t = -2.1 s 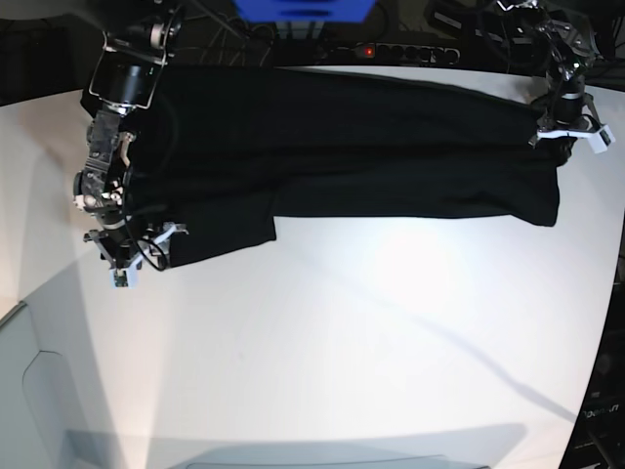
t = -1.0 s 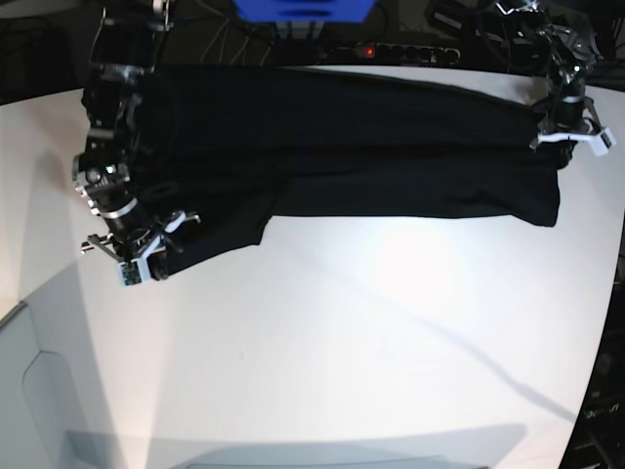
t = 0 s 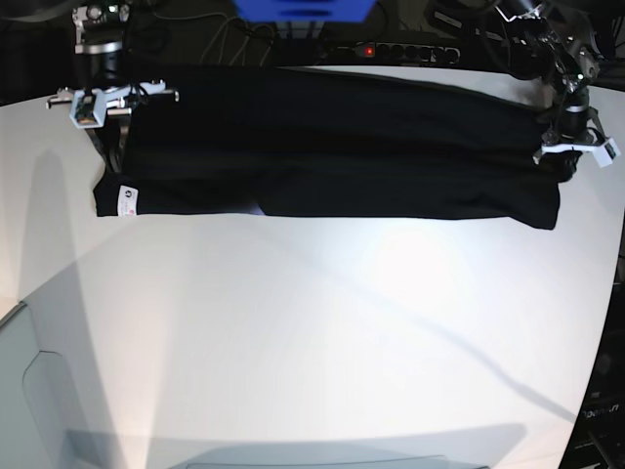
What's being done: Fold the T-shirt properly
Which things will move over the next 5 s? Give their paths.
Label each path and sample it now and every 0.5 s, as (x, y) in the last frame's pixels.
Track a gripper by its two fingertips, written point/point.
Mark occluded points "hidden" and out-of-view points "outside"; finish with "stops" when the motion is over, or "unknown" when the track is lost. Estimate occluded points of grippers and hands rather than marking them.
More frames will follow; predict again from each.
robot's left gripper: (565, 179)/(564, 179) (566, 183)/(565, 183) (574, 194)/(574, 195) (584, 204)/(583, 204) (584, 205)/(583, 205) (579, 193)/(579, 193) (574, 183)/(573, 183) (571, 177)/(568, 179) (586, 162)/(569, 175) (573, 170)/(555, 182) (566, 162)/(544, 180)
robot's right gripper: (120, 165)/(117, 165) (119, 117)/(115, 118) (116, 93)/(112, 93) (131, 73)/(127, 74) (112, 87)/(109, 88) (106, 135)/(103, 136) (133, 161)/(129, 162) (131, 165)/(114, 166) (136, 169)/(110, 172) (170, 154)/(147, 157) (162, 161)/(139, 163)

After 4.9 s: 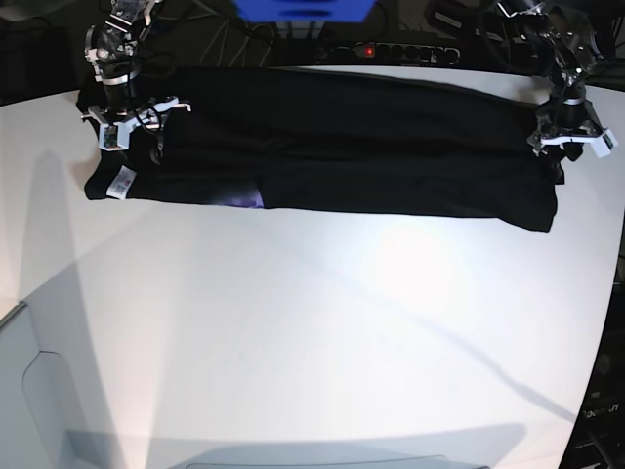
black T-shirt: (319, 143) (318, 143) (332, 148) (331, 154) (290, 154) (273, 153) (269, 153) stops
robot's left gripper: (570, 159)/(549, 177) (540, 170)/(527, 176) (560, 161)/(557, 163) (558, 193)/(554, 194) (403, 181)/(399, 179) (328, 160)/(323, 157) (323, 162)/(319, 159) (321, 170)/(304, 158) (319, 180)/(299, 168) (322, 167)/(277, 129) (314, 179)/(266, 136)
robot's right gripper: (162, 161)/(139, 163) (162, 162)/(139, 163) (164, 178)/(141, 180) stops

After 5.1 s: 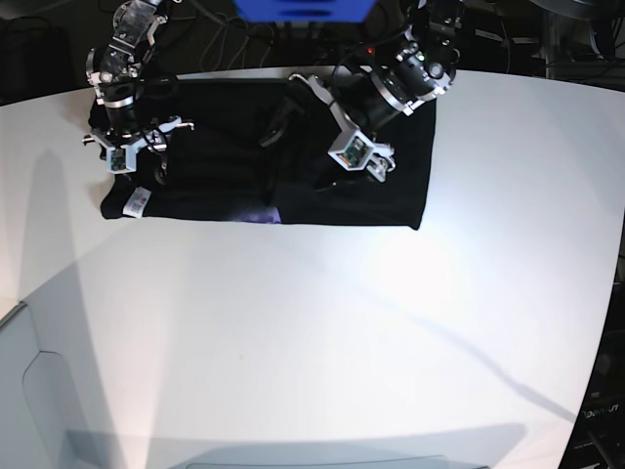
robot's left gripper: (314, 179)/(266, 136) (314, 212)/(264, 175) (302, 210)/(255, 172) (279, 195)/(277, 193) (278, 208)/(276, 207) (270, 213)/(269, 211) (295, 250)/(247, 214) (535, 233)/(488, 242) (586, 196)/(551, 216) (585, 195)/(550, 215) (585, 190)/(550, 210)
robot's right gripper: (165, 179)/(141, 182) (165, 180)/(142, 182) (165, 180)/(142, 182) (165, 180)/(142, 183) (165, 180)/(142, 183) (165, 180)/(142, 183) (165, 181)/(142, 184) (145, 196)/(113, 200) (134, 181)/(105, 180) (140, 175)/(113, 174) (139, 180)/(134, 180)

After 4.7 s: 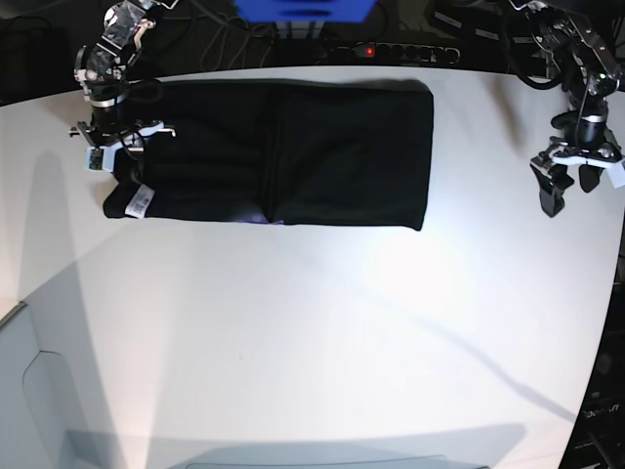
black T-shirt: (269, 152) (262, 152) (267, 154) (279, 156) (312, 158) (339, 157) (347, 156) stops
robot's left gripper: (585, 191)/(550, 211) (584, 185)/(549, 204) (507, 176)/(474, 187) (441, 189)/(440, 190) (418, 189)/(418, 189) (418, 189)/(418, 189) (422, 188)/(422, 188) (447, 185)/(447, 185) (495, 181)/(495, 181) (520, 182)/(520, 182) (520, 183)/(520, 183)
robot's right gripper: (142, 176)/(129, 176) (128, 178)/(123, 178) (147, 202)/(141, 204) (198, 200)/(192, 203) (301, 187)/(296, 191) (395, 181)/(390, 186) (412, 179)/(408, 184) (410, 181)/(407, 186) (423, 176)/(399, 209) (337, 216)/(301, 242) (329, 173)/(318, 181)

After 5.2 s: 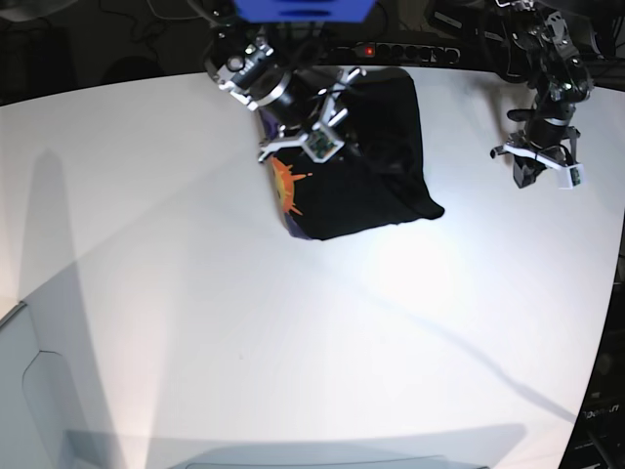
black T-shirt: (348, 156) (347, 158) (346, 160) (341, 166) (342, 165) (342, 165) (324, 171) (313, 175) (312, 176) (310, 180) (322, 188)
robot's left gripper: (520, 183)/(520, 183) (545, 180)/(545, 180) (549, 185)/(544, 186) (543, 180)/(538, 182) (536, 195)/(510, 201) (432, 174)/(400, 175) (388, 182)/(365, 182) (364, 185)/(358, 185) (364, 187)/(358, 187) (364, 192)/(358, 192) (370, 198)/(364, 198)
robot's right gripper: (363, 149)/(354, 157) (372, 144)/(364, 153) (363, 219)/(355, 228) (314, 231)/(305, 238) (320, 241)/(310, 249) (315, 236)/(305, 244) (315, 236)/(305, 244) (272, 241)/(263, 246) (256, 244)/(246, 248) (271, 234)/(260, 239) (294, 186)/(285, 191)

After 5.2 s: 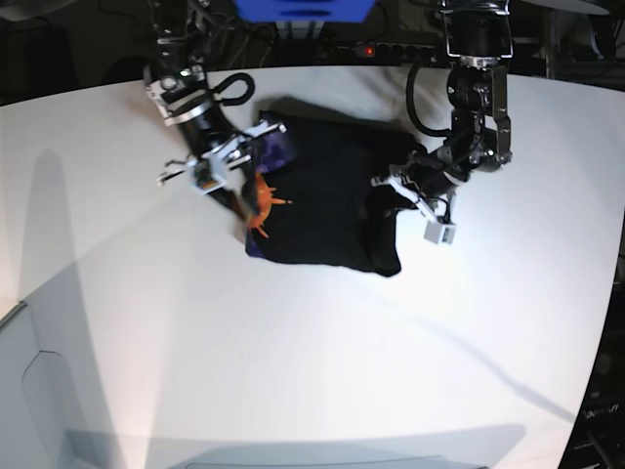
black T-shirt: (329, 192) (271, 201) (238, 193) (236, 191) (237, 191) (240, 184) stops
robot's left gripper: (379, 210)/(374, 210) (303, 241)/(298, 235) (244, 226)/(242, 218) (240, 236)/(239, 217) (241, 265)/(240, 219) (260, 309)/(248, 259) (503, 289)/(457, 271) (566, 173)/(529, 169) (583, 140)/(564, 140) (549, 75)/(541, 74) (492, 13)/(492, 13)
robot's right gripper: (260, 212)/(249, 216) (135, 219)/(125, 220) (95, 201)/(85, 200) (97, 198)/(87, 197) (97, 198)/(87, 197) (98, 199)/(88, 198) (126, 185)/(124, 185) (183, 171)/(181, 171) (184, 163)/(182, 163) (147, 129)/(145, 129) (185, 23)/(184, 23)

